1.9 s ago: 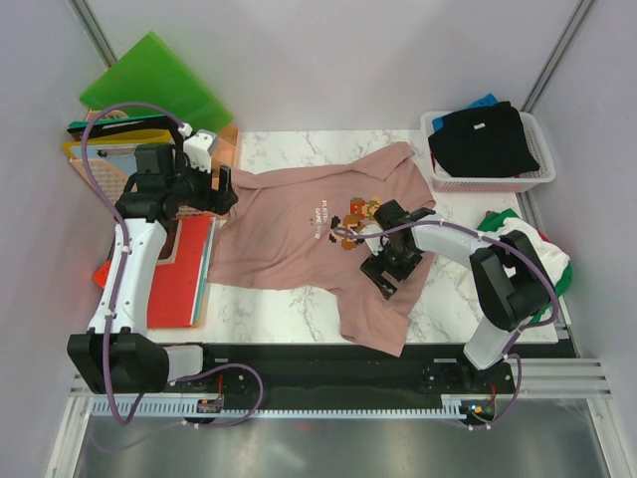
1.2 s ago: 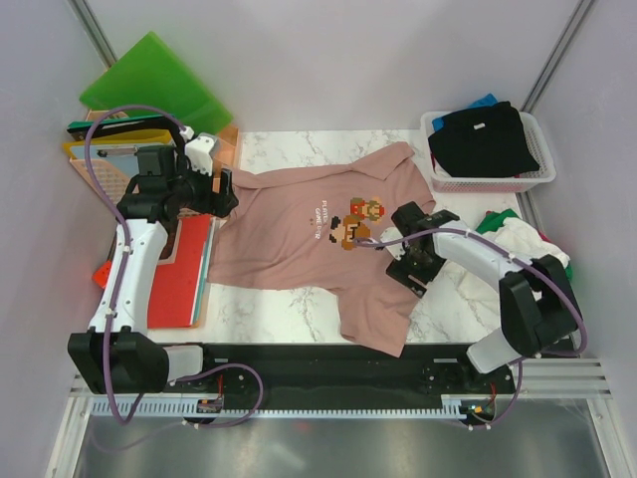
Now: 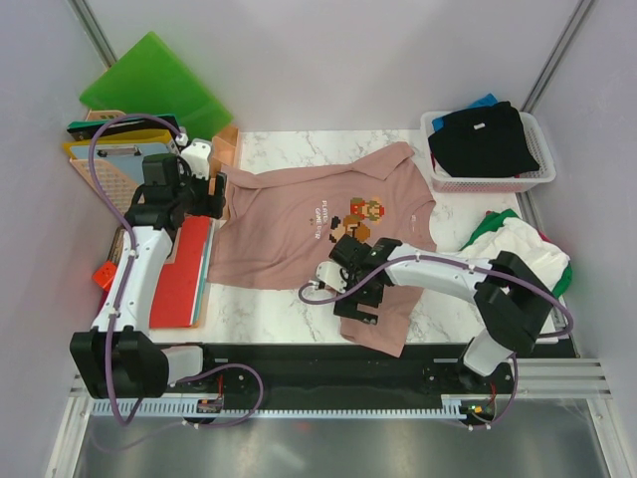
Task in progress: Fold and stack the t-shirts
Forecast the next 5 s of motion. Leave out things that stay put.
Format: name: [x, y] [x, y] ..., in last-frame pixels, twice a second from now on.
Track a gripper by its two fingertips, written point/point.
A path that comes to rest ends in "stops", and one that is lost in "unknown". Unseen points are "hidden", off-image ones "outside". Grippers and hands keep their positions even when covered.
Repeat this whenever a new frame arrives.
pink printed t-shirt: [329, 237] [330, 239] [337, 244] stops
robot's left gripper: [194, 193]/[224, 201] [195, 194]/[225, 202] [195, 194]/[225, 202] [196, 194]/[225, 202] [206, 198]/[234, 209] [228, 189]/[253, 203] [221, 187]/[248, 202] [221, 190]/[247, 205] [222, 192]/[248, 206] [225, 194]/[250, 208] [230, 197]/[255, 212]
robot's right gripper: [366, 322]/[370, 291] [376, 330]/[379, 299] [412, 342]/[411, 311] [419, 342]/[418, 309] [397, 245]/[421, 211] [377, 211]/[400, 185] [386, 182]/[407, 164] [382, 180]/[399, 164] [388, 178]/[401, 166] [394, 178]/[394, 178] [385, 179]/[404, 163]

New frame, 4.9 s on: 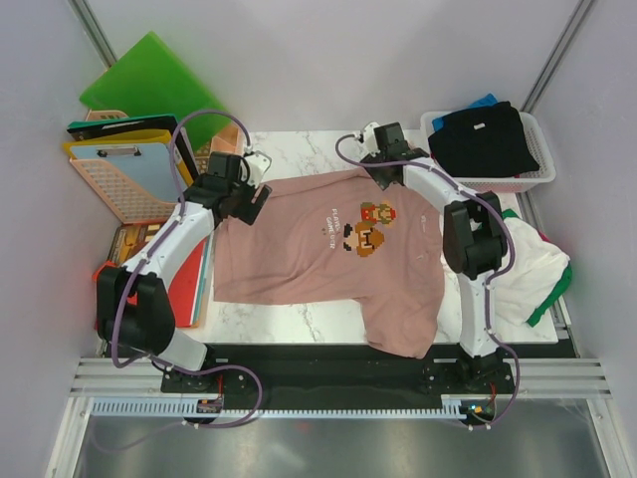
robot's left gripper: [230, 197]/[254, 212] [234, 198]/[259, 214] [234, 198]/[258, 214] [234, 198]/[258, 214] [235, 200]/[259, 215] [235, 200]/[259, 216] [235, 206]/[258, 221] [235, 208]/[259, 224] [266, 218]/[284, 235] [271, 216]/[289, 231] [252, 238]/[271, 257]
robot's right gripper: [386, 180]/[405, 164] [367, 185]/[382, 168] [373, 183]/[388, 167] [382, 174]/[382, 174] [385, 175]/[385, 175] [372, 162]/[372, 162] [364, 161]/[376, 145] [385, 166]/[403, 150] [366, 227]/[381, 200] [376, 244]/[396, 221] [407, 259]/[426, 235]

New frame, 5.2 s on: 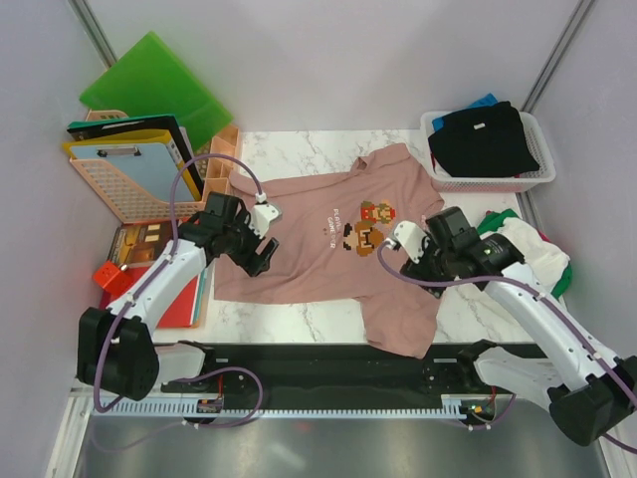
robot's left gripper: [250, 247]/[268, 267] [253, 238]/[272, 257] [252, 234]/[271, 253] [252, 234]/[272, 252] [252, 233]/[271, 252] [252, 232]/[272, 251] [250, 231]/[270, 250] [251, 231]/[270, 249] [251, 231]/[270, 249] [248, 235]/[268, 253] [239, 239]/[259, 250]
robot's right gripper: [421, 288]/[431, 267] [420, 331]/[424, 301] [409, 331]/[410, 306] [413, 333]/[413, 310] [426, 323]/[426, 323] [425, 336]/[424, 306] [406, 333]/[405, 304] [417, 327]/[416, 321] [433, 335]/[432, 314] [400, 291]/[408, 261] [408, 283]/[422, 253]

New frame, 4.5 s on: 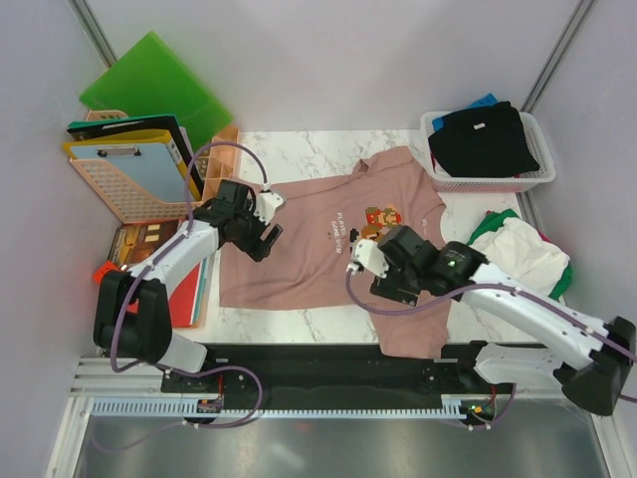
robot's left gripper: [248, 235]/[268, 253] [239, 239]/[259, 250] [231, 247]/[253, 258] [220, 221]/[245, 233] [222, 222]/[246, 236] [227, 212]/[251, 225] [231, 214]/[253, 227] [232, 217]/[254, 229] stops
robot's right gripper: [400, 291]/[408, 261] [408, 283]/[422, 253] [404, 277]/[421, 247] [398, 235]/[422, 212] [387, 210]/[411, 191] [393, 164]/[417, 149] [396, 163]/[420, 155] [404, 158]/[418, 155] [415, 157]/[415, 157] [414, 160]/[414, 160] [413, 166]/[413, 166]

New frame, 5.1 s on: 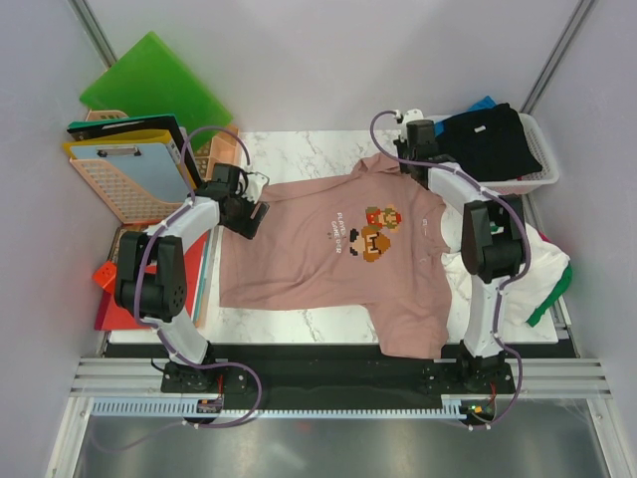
robot's left gripper: [233, 221]/[255, 234] [225, 200]/[249, 213] [245, 191]/[259, 199] [233, 184]/[252, 192] [248, 199]/[248, 199] [249, 202]/[249, 202] [244, 208]/[244, 208] [236, 210]/[247, 216] [236, 221]/[252, 231] [243, 212]/[258, 222] [245, 217]/[260, 228]
robot's right gripper: [408, 160]/[408, 160] [399, 163]/[399, 163] [396, 166]/[396, 166] [394, 171]/[394, 171] [394, 172]/[394, 172] [398, 185]/[398, 185] [422, 188]/[422, 188] [428, 202]/[453, 194] [414, 248]/[441, 230] [411, 270]/[435, 251] [411, 268]/[433, 250]

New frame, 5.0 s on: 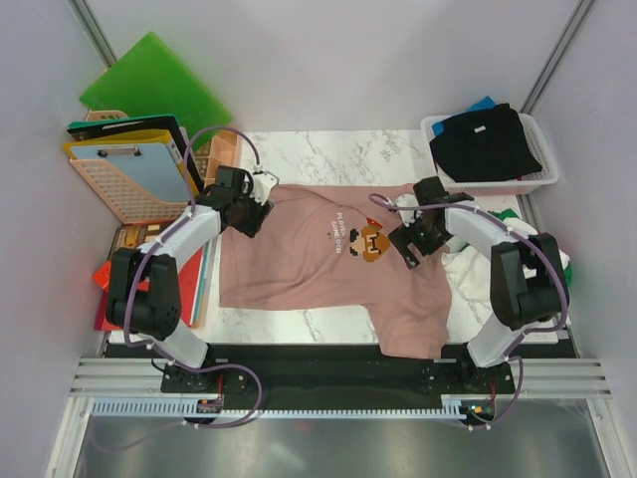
white t-shirt: [511, 269] [511, 269] [511, 269] [510, 256] [510, 244] [512, 225] stops
green t-shirt: [524, 263] [524, 263] [524, 263] [527, 255] [530, 248] [535, 237] stops
robot's left gripper: [245, 218]/[260, 229] [238, 220]/[253, 231] [205, 203]/[228, 213] [202, 208]/[225, 218] [201, 207]/[223, 217] [199, 209]/[222, 220] [201, 210]/[224, 221] [208, 214]/[230, 225] [244, 231]/[260, 243] [252, 236]/[267, 248] [251, 241]/[266, 253]
robot's right gripper: [409, 266]/[431, 248] [429, 231]/[461, 217] [495, 247]/[534, 246] [501, 260]/[537, 263] [503, 239]/[537, 244] [511, 215]/[543, 226] [504, 213]/[536, 223] [515, 169]/[558, 172] [449, 219]/[478, 214] [417, 219]/[432, 217] [406, 218]/[420, 216]

